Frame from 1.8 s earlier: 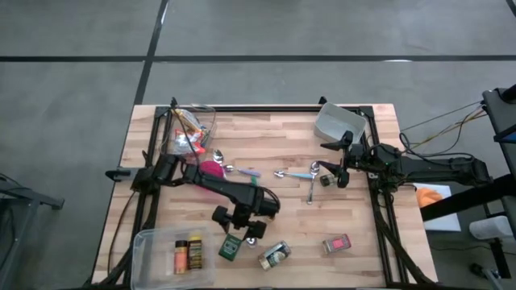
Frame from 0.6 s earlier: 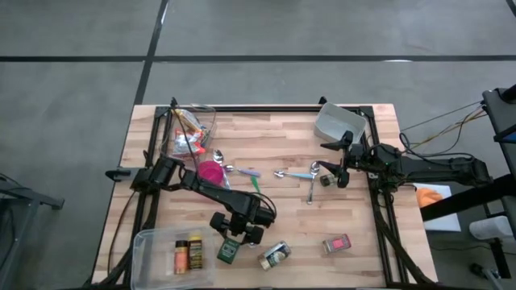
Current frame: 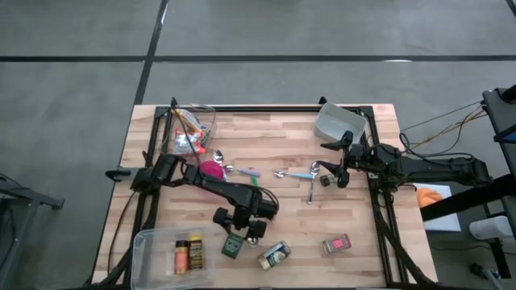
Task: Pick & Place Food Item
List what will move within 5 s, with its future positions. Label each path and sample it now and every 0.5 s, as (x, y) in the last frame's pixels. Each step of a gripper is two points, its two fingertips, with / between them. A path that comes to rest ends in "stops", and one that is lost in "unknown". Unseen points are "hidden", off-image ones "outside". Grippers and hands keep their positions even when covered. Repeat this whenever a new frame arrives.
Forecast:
green spice tin: (232, 246) (237, 230) (237, 230) (237, 230) (237, 230) (237, 230) (237, 231) (238, 231) (237, 230) (243, 210) (211, 230)
robot's left gripper: (229, 232)/(244, 237) (234, 219)/(248, 224) (234, 218)/(249, 224) (231, 220)/(250, 226) (228, 221)/(247, 228) (228, 222)/(247, 229) (230, 225)/(247, 230) (233, 226)/(246, 230) (232, 225)/(245, 229) (237, 205)/(251, 206) (209, 213)/(225, 211)

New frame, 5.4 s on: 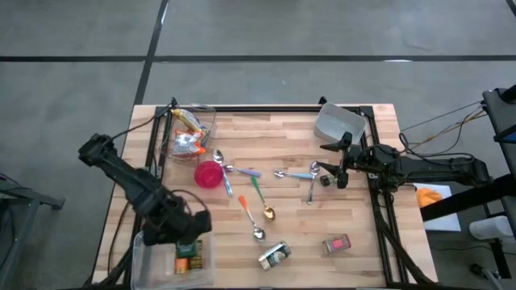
green spice tin: (186, 246) (182, 254) (192, 259) (195, 259) (198, 259) stops
robot's left gripper: (179, 240)/(197, 236) (173, 246)/(190, 241) (179, 249)/(195, 244) (186, 249)/(202, 245) (186, 248)/(202, 244) (184, 248)/(204, 244) (182, 249)/(203, 244) (180, 247)/(202, 243) (180, 236)/(201, 231) (209, 204)/(226, 206) (238, 196)/(251, 208)

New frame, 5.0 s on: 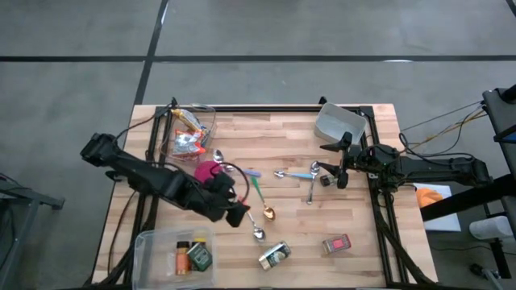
white spice jar with dark green label: (275, 255) (275, 255) (275, 255) (275, 255) (276, 256) (277, 257) (277, 256) (276, 253) (276, 251) (276, 244) (269, 230)
robot's left gripper: (236, 195)/(249, 207) (260, 219)/(274, 234) (270, 237)/(285, 253) (269, 241)/(283, 257) (273, 247)/(285, 264) (270, 250)/(280, 267) (267, 249)/(277, 265) (268, 249)/(277, 261) (268, 248)/(277, 261) (268, 242)/(278, 254) (259, 229)/(271, 240)

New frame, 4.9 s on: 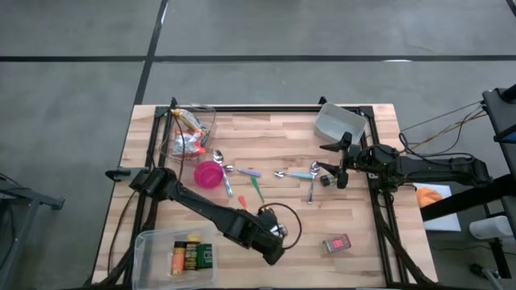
white spice jar with dark green label: (272, 234) (251, 205) (210, 209) (176, 238) (161, 254) (160, 256) hidden hidden hidden hidden (163, 251)
robot's left gripper: (261, 231)/(273, 243) (238, 208)/(253, 217) (200, 218)/(217, 221) (166, 250)/(185, 249) (152, 254)/(171, 251) (150, 254)/(169, 250) (156, 254)/(173, 251) (153, 254)/(170, 251) (151, 254)/(172, 251) (149, 257)/(171, 254) (162, 245)/(181, 243)

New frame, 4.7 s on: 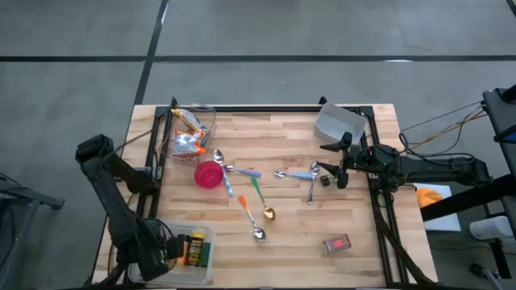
robot's left gripper: (147, 258)/(170, 255) (174, 230)/(191, 229) (204, 188)/(214, 202) (236, 173)/(243, 193) (251, 137)/(255, 155) (237, 124)/(243, 141) (212, 132)/(216, 149) (199, 136)/(199, 152) (199, 138)/(200, 152) (202, 143)/(203, 157) (199, 156)/(203, 170)

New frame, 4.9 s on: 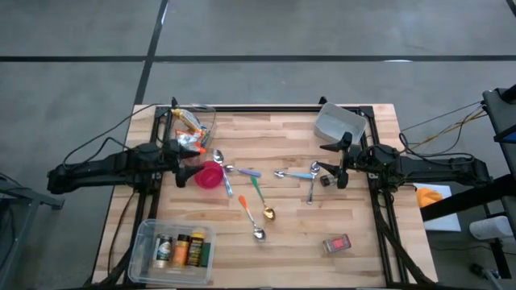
spice jar with pink label: (337, 243) (337, 243) (337, 243) (337, 243) (337, 243) (337, 243) (337, 243) (337, 243) (336, 243) (333, 241) (323, 233)
robot's right gripper: (317, 162)/(319, 148) (318, 162)/(319, 147) (320, 161)/(321, 146) (329, 190)/(325, 173) (343, 228)/(337, 211) (342, 255)/(337, 237) (339, 253)/(335, 236) (338, 252)/(334, 236) (337, 249)/(335, 239) (333, 247)/(332, 236) (328, 243)/(326, 232)

